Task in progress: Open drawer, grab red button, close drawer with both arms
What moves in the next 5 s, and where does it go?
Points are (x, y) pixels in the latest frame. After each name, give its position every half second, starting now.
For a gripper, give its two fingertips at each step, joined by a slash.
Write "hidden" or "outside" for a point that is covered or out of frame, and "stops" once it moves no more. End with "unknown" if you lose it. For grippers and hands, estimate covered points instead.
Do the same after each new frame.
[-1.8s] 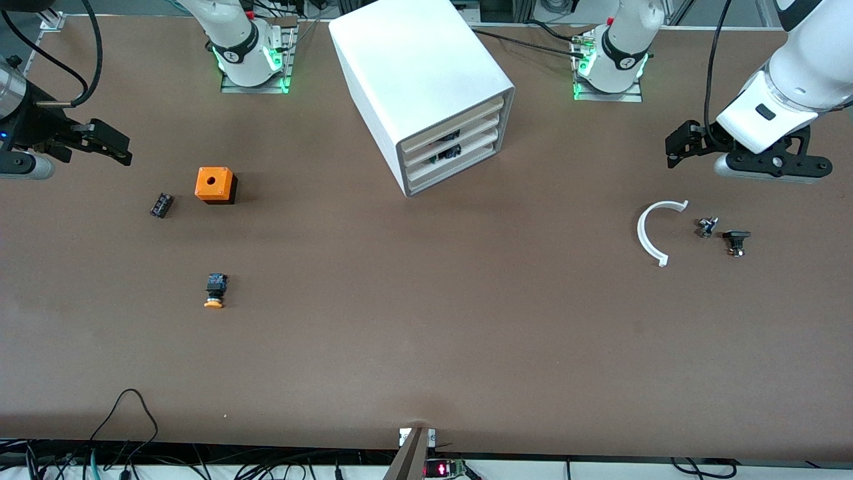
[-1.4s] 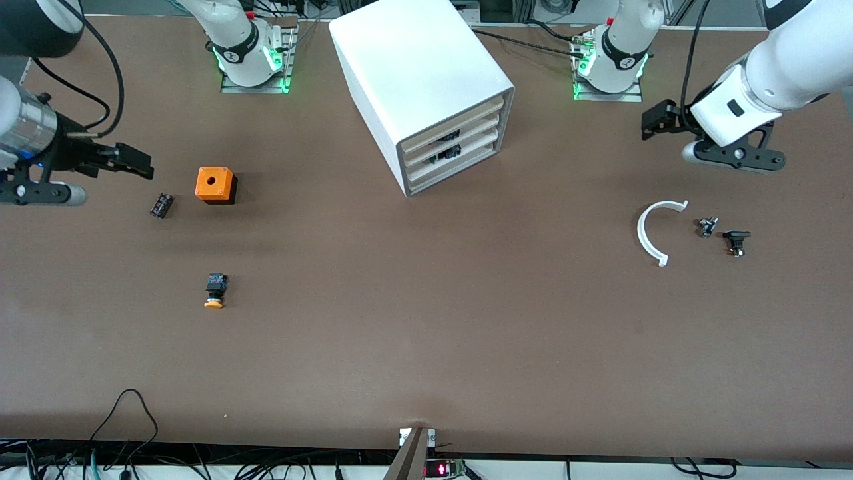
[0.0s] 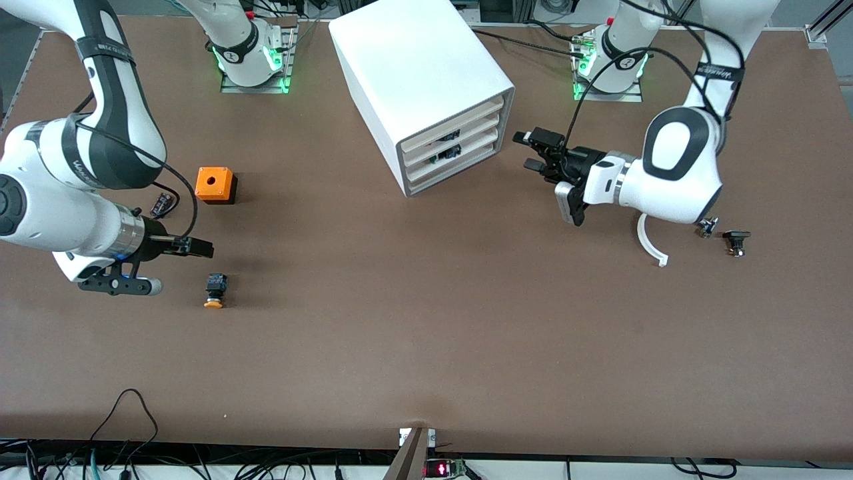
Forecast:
white drawer: (436, 104) (436, 104) (436, 104) (436, 104) (436, 104) (443, 116) (457, 141) (466, 160) stops
red button with black body: (448, 135) (448, 135) (448, 135) (448, 135) (448, 135) (455, 146) (469, 171) (479, 191) stops
robot's left gripper: (514, 137)/(524, 162) (492, 141)/(494, 154) (484, 130)/(486, 143) (480, 129)/(482, 141) (471, 123)/(472, 132) (473, 130)/(473, 133) (499, 165)/(499, 168) (509, 186)/(510, 190) (520, 187)/(527, 202) (569, 178)/(591, 196) (628, 190)/(670, 208)
robot's right gripper: (168, 249)/(208, 253) (190, 264)/(229, 271) (202, 271)/(241, 282) (225, 274)/(262, 289) (254, 266)/(290, 287) (276, 262)/(309, 287) (315, 251)/(345, 280) (365, 228)/(393, 260) (428, 206)/(453, 237) (469, 175)/(491, 205) (474, 172)/(496, 201)

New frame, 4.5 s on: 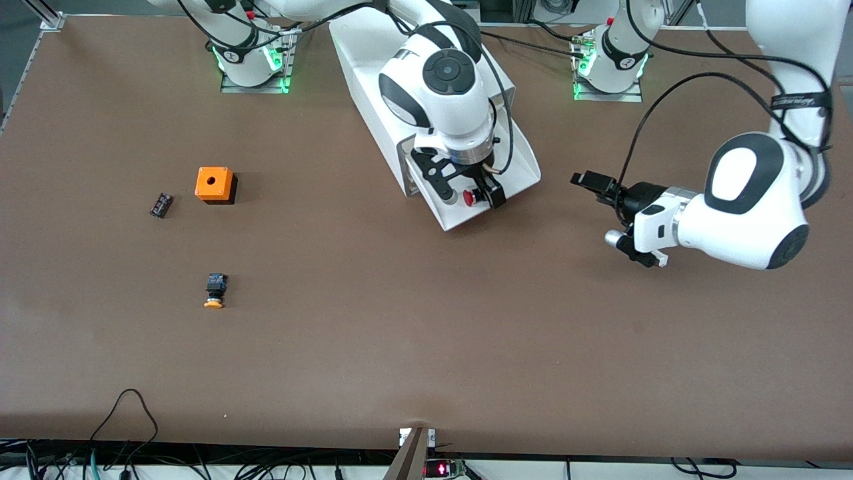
white drawer: (469, 164) (469, 164) (469, 164) (469, 164) (469, 164) (469, 164) (468, 162) (466, 160) (464, 157) (451, 134) (440, 112)
red button with black body: (482, 193) (482, 193) (482, 193) (471, 199) (429, 220) (386, 241) (345, 258) (304, 276) (266, 292) (272, 289) (274, 287)
robot's left gripper: (571, 178)/(594, 196) (630, 191)/(673, 208) (648, 216)/(698, 232) (649, 219)/(700, 229) (644, 220)/(695, 226) (594, 238)/(637, 230) (532, 241)/(568, 228) (498, 223)/(533, 211) (484, 209)/(518, 197) (467, 190)/(500, 178) (452, 171)/(485, 159)
robot's right gripper: (469, 174)/(492, 204) (474, 172)/(496, 201) (480, 179)/(493, 197) (487, 181)/(497, 194) (462, 198)/(475, 209) (376, 234)/(393, 241) (302, 265)/(320, 268) (266, 278)/(283, 279) (261, 282)/(276, 282) (264, 280)/(283, 280) (240, 285)/(274, 286)

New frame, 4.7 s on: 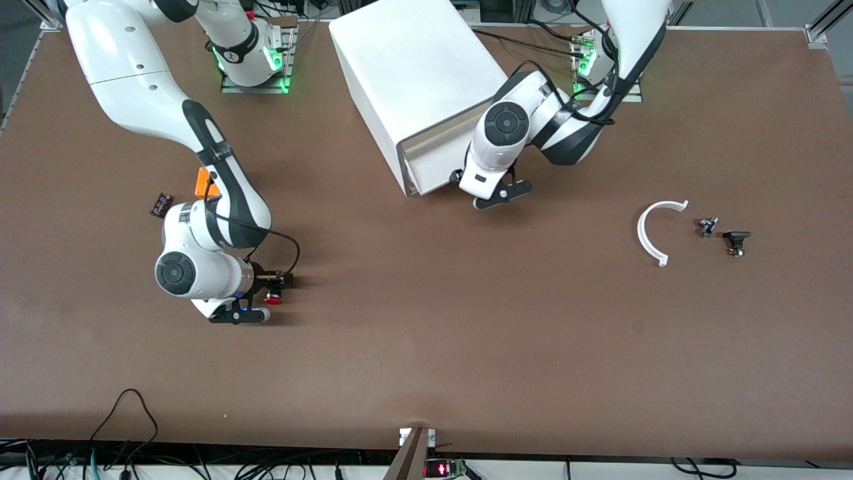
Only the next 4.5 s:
white drawer: (446, 127) (437, 107) stops
robot's left gripper: (461, 183)/(494, 170) (450, 164)/(483, 151) (447, 156)/(480, 144) (448, 159)/(482, 147) (493, 182)/(533, 177) (556, 193)/(603, 197) (636, 193)/(688, 204) (683, 180)/(738, 190) (685, 170)/(739, 180) (688, 173)/(742, 181)
robot's right gripper: (259, 280)/(286, 280) (222, 288)/(256, 290) (161, 268)/(200, 272) (101, 217)/(149, 220) (59, 200)/(113, 204) (73, 196)/(128, 201) (74, 177)/(128, 182) (73, 178)/(127, 182) (74, 181)/(130, 179) (80, 180)/(135, 180)

